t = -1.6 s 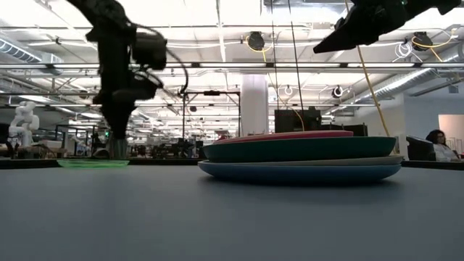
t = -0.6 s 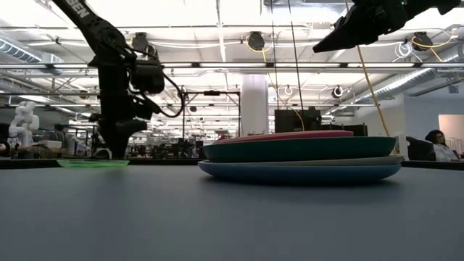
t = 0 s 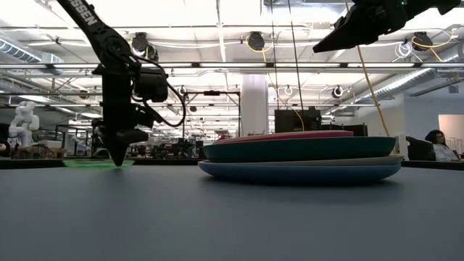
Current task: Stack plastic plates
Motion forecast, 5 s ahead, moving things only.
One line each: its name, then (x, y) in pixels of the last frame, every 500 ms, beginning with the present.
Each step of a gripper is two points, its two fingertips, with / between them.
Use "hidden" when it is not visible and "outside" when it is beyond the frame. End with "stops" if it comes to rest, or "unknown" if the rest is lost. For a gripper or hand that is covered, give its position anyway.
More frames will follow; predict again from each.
translucent green plastic plate: (98, 163) (170, 108) (241, 53) (249, 90) (257, 128) hidden hidden hidden hidden hidden hidden
robot's left gripper: (120, 166)/(121, 166) (149, 140)/(149, 140) (230, 28)/(230, 28) (251, 82)/(251, 82) (252, 88)/(251, 87) (247, 94)/(245, 94) (224, 84)/(218, 85) (196, 57)/(190, 56) (155, 46)/(149, 42) (126, 35)/(119, 29) (110, 37)/(104, 31)
robot's right gripper: (317, 48)/(315, 50) (315, 44)/(313, 45) (314, 43)/(312, 44) (314, 41)/(312, 43) (314, 40)/(311, 42) (314, 40)/(311, 42) (315, 38)/(312, 39) (319, 27)/(316, 29) (326, 20)/(322, 22) (331, 13)/(327, 15) (334, 21)/(330, 23)

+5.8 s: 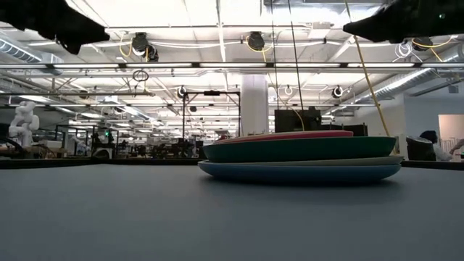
robot's left gripper: (110, 37)/(104, 29) (115, 56)/(110, 49) (118, 73)/(114, 66) (118, 75)/(114, 68) (119, 73)/(114, 68) (118, 77)/(114, 73) stops
robot's right gripper: (345, 27)/(343, 29) (353, 29)/(351, 31) (363, 26)/(360, 29) (358, 41)/(355, 44) (354, 68)/(351, 70) (353, 82)/(351, 84) stops

